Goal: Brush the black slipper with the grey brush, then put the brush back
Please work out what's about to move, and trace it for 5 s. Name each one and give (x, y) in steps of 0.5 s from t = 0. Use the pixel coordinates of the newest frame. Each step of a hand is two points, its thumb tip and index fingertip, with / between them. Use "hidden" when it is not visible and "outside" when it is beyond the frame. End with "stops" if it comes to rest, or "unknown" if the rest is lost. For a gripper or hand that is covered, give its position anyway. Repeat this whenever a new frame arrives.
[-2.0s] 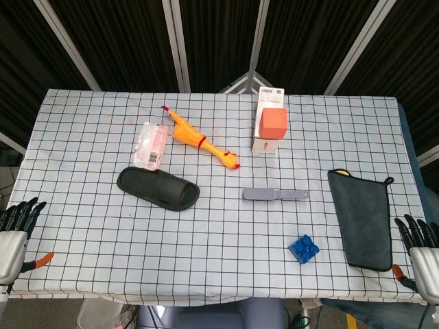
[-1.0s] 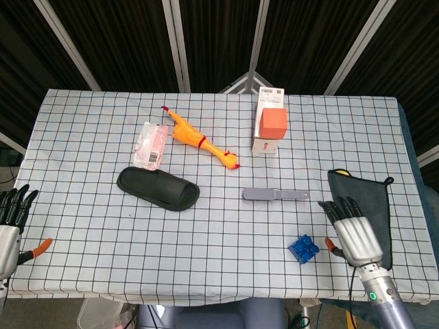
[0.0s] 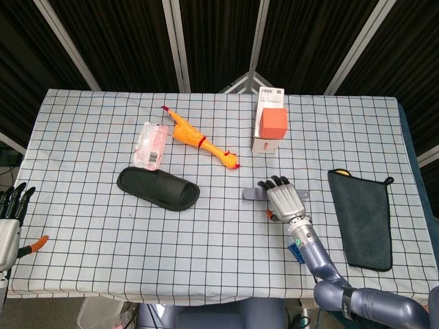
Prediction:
grey brush: (276, 195) (276, 195) (276, 195) (276, 194) (276, 193) (276, 193) (276, 195) (275, 196) (274, 193) (261, 190) (253, 189)
left robot hand: (48, 236)/(35, 188) (45, 237)/(31, 188) (45, 237)/(31, 188) (46, 238)/(33, 188) (47, 238)/(35, 189) (46, 239)/(34, 189) (46, 239)/(35, 190) (48, 240)/(36, 190) (58, 234)/(54, 191) (82, 216)/(91, 185) (103, 210)/(116, 185)
right robot hand: (268, 211)/(259, 183) (259, 209)/(249, 183) (256, 207)/(247, 184) (256, 205)/(248, 185) (255, 206)/(248, 187) (255, 205)/(248, 187) (254, 205)/(248, 188) (252, 205)/(247, 188) (250, 202)/(245, 185) (237, 199)/(232, 181) (228, 198)/(223, 179)

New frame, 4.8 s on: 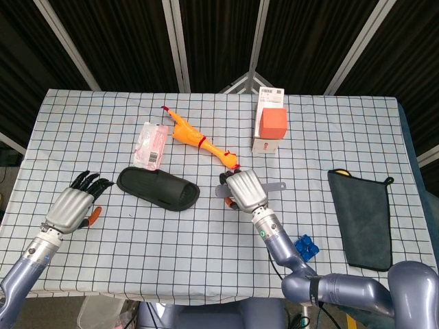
grey brush: (250, 189) (256, 188) (258, 189) (256, 193) (256, 192) (259, 191) (259, 191) (236, 194) (213, 197) (200, 198) (199, 197)
left robot hand: (100, 208)/(113, 183) (108, 212)/(121, 188) (114, 213)/(126, 189) (115, 209)/(125, 187) (119, 212)/(129, 186) (117, 221)/(130, 187) (120, 218)/(133, 185) (123, 216)/(136, 184) (126, 215)/(138, 185) (128, 216)/(140, 187) (128, 217)/(141, 188)
right robot hand: (226, 198)/(221, 179) (231, 197)/(226, 178) (233, 197)/(229, 179) (231, 202)/(226, 183) (231, 202)/(227, 182) (234, 198)/(230, 180) (233, 199)/(230, 180) (212, 203)/(208, 184) (189, 206)/(186, 186) (176, 208)/(172, 190) (176, 207)/(171, 190)

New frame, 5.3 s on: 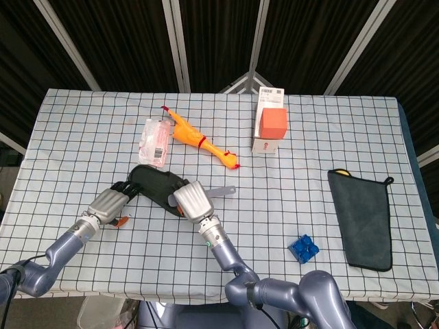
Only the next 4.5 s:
grey brush: (202, 195) (205, 194) (198, 197) (202, 196) (211, 189) (214, 185) (265, 181) (303, 198) (307, 205) (307, 205)
left robot hand: (128, 218)/(141, 188) (129, 218)/(142, 188) (132, 219)/(145, 190) (133, 220)/(147, 191) (132, 219)/(146, 190) (129, 219)/(143, 188) (104, 219)/(112, 182) (83, 219)/(83, 178) (83, 221)/(84, 180) (87, 223)/(88, 182)
right robot hand: (178, 206)/(174, 188) (182, 206)/(178, 187) (175, 210)/(169, 193) (179, 208)/(174, 190) (190, 201)/(182, 183) (192, 199)/(183, 181) (241, 193)/(235, 174) (278, 206)/(272, 188) (282, 212)/(275, 192) (282, 212)/(272, 185)

